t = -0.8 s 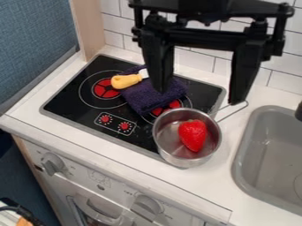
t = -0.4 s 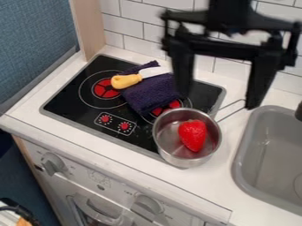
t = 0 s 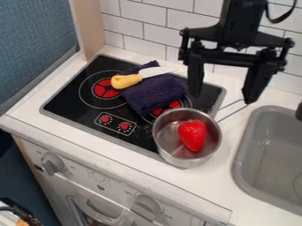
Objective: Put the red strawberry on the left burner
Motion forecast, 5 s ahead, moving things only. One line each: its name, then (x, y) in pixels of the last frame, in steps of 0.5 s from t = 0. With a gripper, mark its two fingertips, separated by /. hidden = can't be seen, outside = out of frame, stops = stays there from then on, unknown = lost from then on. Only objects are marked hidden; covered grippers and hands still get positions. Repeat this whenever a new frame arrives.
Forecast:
red strawberry: (193, 134) (193, 134) (193, 134) (191, 134) (190, 133) (192, 132) (190, 121) (182, 93) (168, 69) (139, 51) (113, 49)
black robot gripper: (195, 98)/(248, 104) (185, 111)/(233, 114) (176, 125)/(219, 123) (170, 134)/(210, 131) (170, 142)/(208, 142) (174, 142)/(209, 141) (174, 130)/(206, 128) (167, 102)/(198, 99) (153, 77)/(181, 73) (126, 60)/(151, 54) (103, 58)/(126, 51)

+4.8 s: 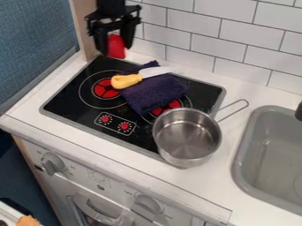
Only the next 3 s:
red strawberry: (115, 46) (111, 54) (107, 62) stops
black robot gripper: (104, 55)/(128, 49) (100, 62)/(123, 54) (96, 69)/(119, 59) (91, 60)/(114, 52) (97, 47)/(122, 42) (122, 35)/(153, 35) (139, 40)/(173, 48)

